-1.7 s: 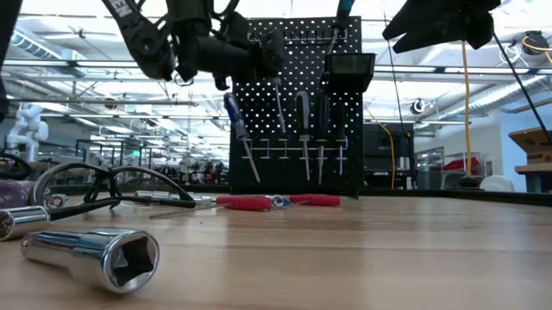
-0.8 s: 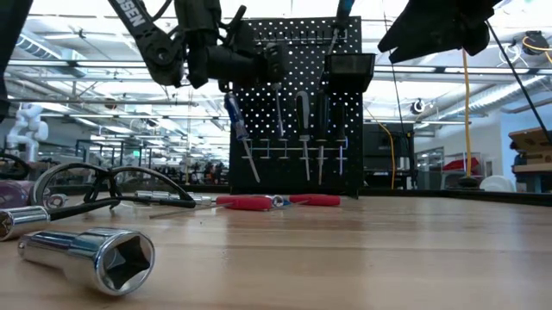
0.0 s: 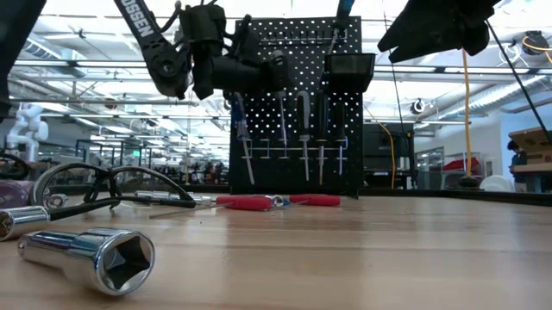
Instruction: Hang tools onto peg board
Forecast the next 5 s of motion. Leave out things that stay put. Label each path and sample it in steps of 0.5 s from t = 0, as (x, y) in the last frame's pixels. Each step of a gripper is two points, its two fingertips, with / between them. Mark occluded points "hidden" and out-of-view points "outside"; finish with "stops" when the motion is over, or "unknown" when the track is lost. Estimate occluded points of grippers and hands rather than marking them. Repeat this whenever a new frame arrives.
gray and black screwdriver: (281, 97) (283, 109) (284, 121) (284, 133) (284, 138) stops
robot's left gripper: (281, 80)/(287, 79) (280, 85)/(286, 83) (284, 101)/(290, 100) (281, 112)/(296, 111) (278, 111)/(296, 112) (269, 94)/(288, 97) (153, 94)/(146, 71) (37, 76)/(0, 36) outside outside outside
robot's right gripper: (379, 49)/(389, 59) (379, 49)/(389, 59) (379, 49)/(389, 59) (379, 49)/(389, 59) (379, 49)/(389, 60) (380, 50)/(389, 61) (380, 49)/(388, 61) (365, 24)/(374, 41) (366, 23)/(372, 40) (365, 25)/(372, 42) (337, 63)/(348, 74)

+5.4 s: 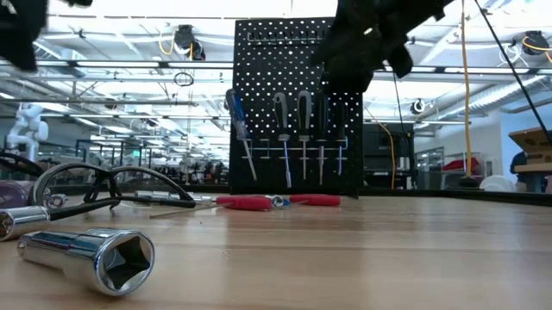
short chrome socket: (21, 222) (21, 222) (21, 222) (21, 222) (21, 222) (21, 222) (21, 222) (21, 222) (21, 222) (95, 216) (185, 210)
black-framed safety glasses: (110, 190) (110, 190) (110, 190) (110, 190) (110, 190) (110, 190) (110, 190) (110, 190) (110, 190) (128, 191) (133, 191)
translucent purple-handled tool: (13, 196) (13, 196) (13, 196) (13, 196) (13, 196) (13, 196) (13, 196) (13, 196) (13, 196) (36, 199) (40, 200)
robot's left gripper: (33, 72)/(39, 29) outside outside outside outside outside outside outside outside (6, 197)/(36, 189) (20, 168)/(31, 158)
robot's right gripper: (311, 63)/(323, 74) (306, 70)/(317, 82) (306, 69)/(317, 82) (306, 69)/(317, 82) (312, 39)/(322, 53) (312, 42)/(322, 57) (308, 54)/(319, 68) stops

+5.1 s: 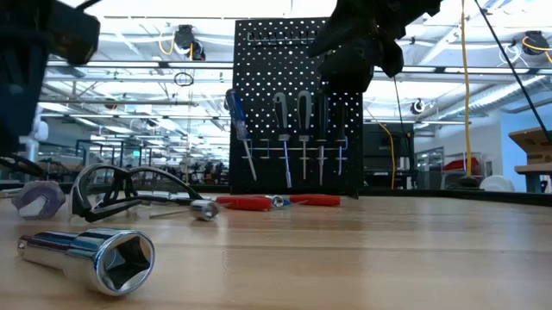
red and clear screwdriver: hidden hidden hidden (1, 195) (2, 195) (3, 195) (3, 195) (4, 195) (9, 183) (51, 86) hidden
short chrome socket: (204, 209) (241, 207) (279, 205) (298, 204) (310, 204) (314, 203) (311, 203) (306, 204) stops
robot's left gripper: (16, 154)/(26, 139) outside outside outside outside outside outside outside outside outside/(6, 104) outside
robot's right gripper: (309, 55)/(318, 69) (310, 57)/(320, 71) (310, 58)/(320, 71) (310, 57)/(320, 71) (310, 57)/(320, 71) (310, 57)/(320, 71) (310, 57)/(320, 71) (310, 57)/(320, 71) (310, 57)/(320, 71) (310, 57)/(320, 71) outside/(274, 5)

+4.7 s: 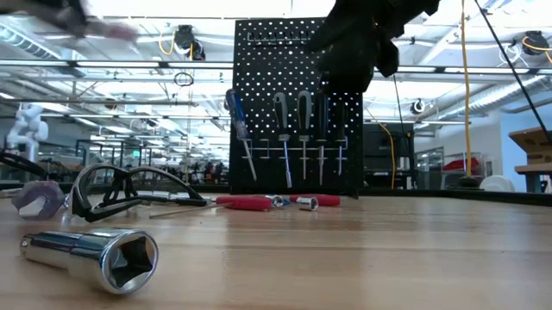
red and clear screwdriver: (78, 27) hidden hidden hidden hidden hidden (272, 10) (285, 22) (284, 24) (262, 19) (264, 38)
robot's left gripper: (86, 39)/(93, 25) outside outside outside outside outside outside outside outside outside outside
robot's right gripper: (307, 51)/(315, 67) outside outside outside outside outside (248, 4)/(248, 5) (259, 14)/(259, 15) (257, 9)/(258, 15) (295, 1)/(296, 17) (328, 29)/(333, 48)

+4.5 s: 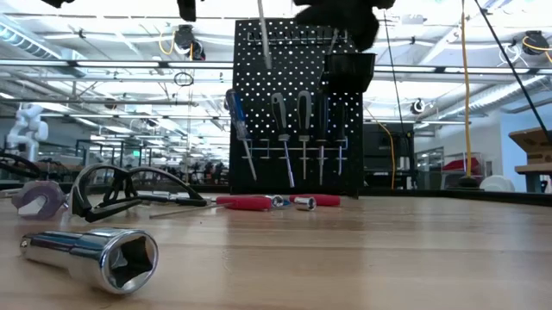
red and clear screwdriver: (262, 19) (264, 38) (266, 57) (268, 76) (265, 86) (264, 93) (265, 111) (264, 124) (265, 139) stops
robot's left gripper: outside outside (256, 38)/(261, 33) (265, 61)/(272, 59) (262, 73)/(269, 72) (262, 76)/(269, 75) (265, 95)/(272, 95) (264, 99)/(271, 99) (261, 96)/(281, 96) (252, 82)/(276, 86) outside
robot's right gripper: (295, 1)/(296, 17) (328, 29)/(333, 48) (337, 53)/(344, 67) (343, 64)/(351, 72) (357, 81)/(365, 85) (355, 79)/(364, 83) (355, 79)/(364, 83) (355, 78)/(363, 83) (355, 78)/(363, 83) (355, 78)/(363, 84) (354, 72)/(361, 85)

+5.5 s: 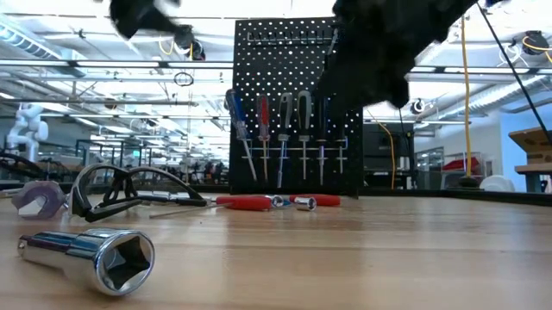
robot's left gripper: (186, 32)/(181, 3) (147, 118)/(147, 99) (197, 114)/(199, 87) (232, 130)/(236, 111) (237, 172)/(241, 171) (233, 188)/(234, 192) (229, 211)/(229, 215) (227, 214)/(227, 214) (230, 192)/(230, 194) (146, 137)/(119, 129) (74, 152)/(19, 150)
robot's right gripper: (315, 99)/(325, 114) (304, 149)/(313, 154) (345, 137)/(350, 138) (402, 130)/(406, 128) (398, 127)/(403, 125) (396, 126)/(401, 123) (391, 123)/(397, 122) (390, 123)/(396, 121) (390, 123)/(396, 122) (387, 121)/(393, 120) (381, 118)/(388, 118)

